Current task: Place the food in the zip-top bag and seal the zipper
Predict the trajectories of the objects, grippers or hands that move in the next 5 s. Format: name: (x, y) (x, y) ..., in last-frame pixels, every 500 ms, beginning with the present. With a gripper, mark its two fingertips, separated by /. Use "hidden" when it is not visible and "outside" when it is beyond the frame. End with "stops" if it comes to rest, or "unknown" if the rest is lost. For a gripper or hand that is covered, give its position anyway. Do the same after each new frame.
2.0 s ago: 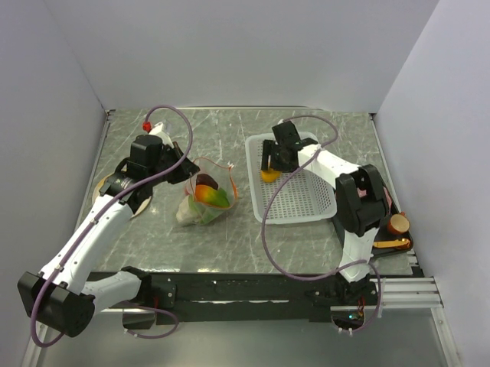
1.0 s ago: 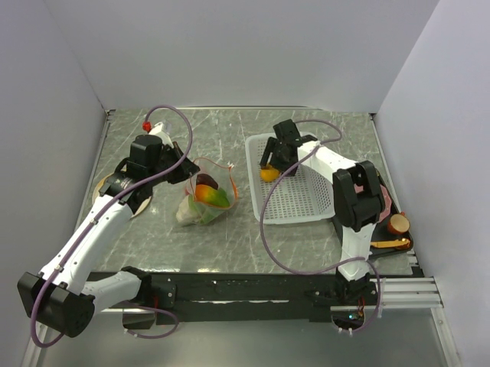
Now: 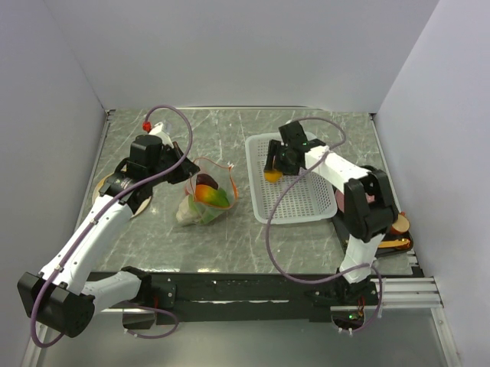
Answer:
orange fruit: (273, 174) (258, 167) (231, 177) (222, 181) (221, 179) stops
robot's right gripper: (266, 170)/(283, 174) (251, 166)/(268, 166) (222, 180)/(239, 176) (214, 188)/(231, 182) (213, 182)/(231, 176) (205, 185)/(222, 179) (201, 192)/(223, 182) (225, 175)/(249, 171) (224, 169)/(233, 170) (219, 169)/(229, 172) (221, 165)/(232, 168)

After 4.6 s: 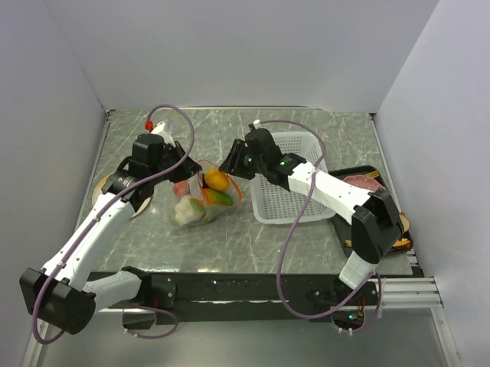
orange fruit: (217, 180) (218, 180) (218, 181) (220, 182) (221, 183) (223, 185) (223, 185) (223, 184) (222, 183) (223, 185) (227, 185)
clear zip-top bag with orange zipper: (207, 194) (207, 195) (208, 195) (209, 196) (210, 197) (211, 197) (212, 196) (213, 194) (215, 193) (216, 196) (219, 195)
green and orange mango: (217, 197) (217, 198) (218, 199) (218, 200) (218, 202) (217, 203) (218, 203) (218, 202) (218, 202) (217, 204) (224, 204)
white cauliflower: (188, 210) (189, 211) (189, 211) (189, 211) (190, 211) (191, 212) (192, 211) (195, 209) (198, 210) (200, 215) (203, 215)
red fruit: (182, 187) (182, 187) (182, 187) (182, 187) (182, 187) (181, 187) (185, 185) (189, 183) (193, 183) (195, 189) (196, 190)
robot's left gripper: (200, 167)/(201, 167) (201, 168)/(201, 168) (200, 169)/(201, 169) (203, 174)/(206, 173) (224, 197)/(225, 197) (198, 175)/(217, 174) (200, 157)/(215, 156) (217, 152)/(224, 155) (222, 161)/(223, 162) (231, 171)/(229, 163) (229, 164)/(229, 164)
robot's right gripper: (220, 168)/(230, 171) (220, 164)/(231, 168) (222, 167)/(227, 169) (225, 167)/(226, 167) (228, 162)/(229, 163) (229, 163)/(231, 163) (229, 161)/(230, 161) stops

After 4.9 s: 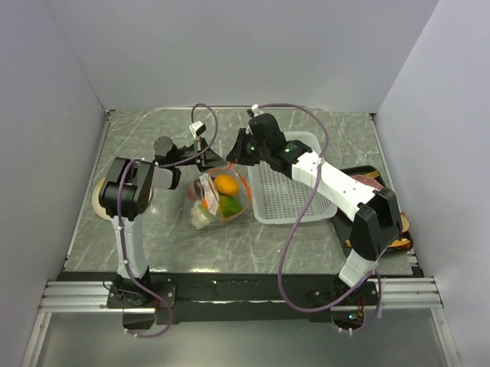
orange fruit: (226, 185) (230, 183) (234, 180) (239, 180) stops
green and orange mango: (223, 205) (227, 202) (231, 199) stops
white cauliflower: (203, 215) (205, 213) (208, 211) (209, 208) stops
dark purple fruit: (204, 187) (207, 187) (209, 186) (213, 184) hidden hidden hidden (214, 183) stops
robot's left gripper: (229, 165)/(229, 165) (223, 149)/(223, 149) (215, 175)/(219, 175) (230, 172)/(235, 173) (253, 190)/(256, 190) (254, 197)/(257, 198) (241, 165)/(246, 167) (229, 165)/(234, 166) stops
robot's right gripper: (229, 158)/(230, 158) (235, 157)/(236, 157) (237, 155)/(239, 156) (251, 155)/(253, 156) (250, 154)/(253, 155) (249, 153)/(260, 157) (241, 157)/(253, 163) (239, 161)/(256, 170) (237, 173)/(248, 177) (249, 178)/(249, 178) (248, 184)/(259, 187)

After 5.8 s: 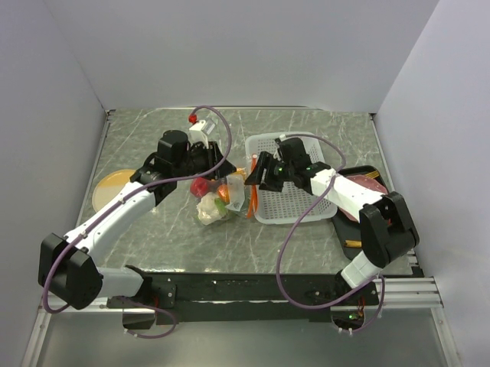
robot's left gripper: (231, 168)/(236, 169) (234, 169)/(238, 170) (233, 160)/(238, 161) (236, 152)/(242, 154) (235, 156)/(239, 157) (240, 161)/(242, 161) (245, 165)/(245, 165) (246, 164)/(246, 164) (249, 165)/(249, 164) stops
robot's right gripper: (246, 182)/(259, 187) (246, 181)/(252, 183) (249, 183)/(249, 183) (254, 180)/(263, 183) (264, 171)/(273, 174) (266, 171)/(275, 175) (266, 173)/(275, 177) (265, 169)/(273, 173) (265, 164)/(273, 169) (262, 161)/(269, 166) (257, 159)/(262, 164)

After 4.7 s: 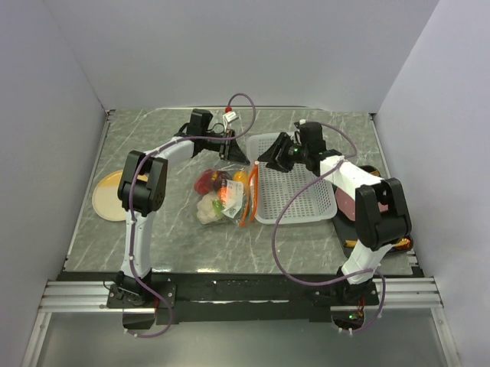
robot's right gripper: (259, 159)/(266, 165) (257, 158)/(260, 162) (255, 157)/(259, 161) (256, 160)/(259, 163) (255, 162)/(259, 165) (257, 165)/(257, 166) (257, 162)/(257, 163) stops

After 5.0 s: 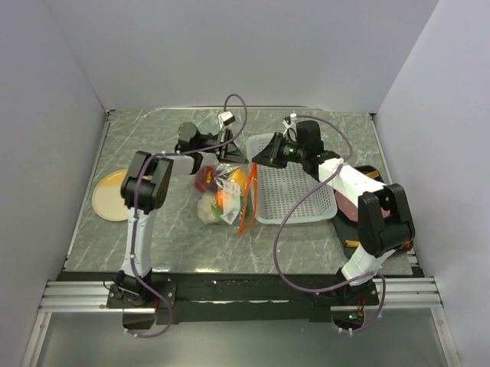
white cauliflower: (211, 208) (212, 200) (207, 202) stops
robot's left gripper: (248, 162)/(248, 162) (251, 159)/(251, 159) (250, 160)/(250, 160) (247, 158)/(247, 158) (245, 158)/(245, 158) (244, 158)/(244, 158) (242, 149)/(243, 149) (245, 159)/(246, 159) (250, 164)/(250, 164) (249, 162)/(249, 162) (248, 158)/(248, 158)

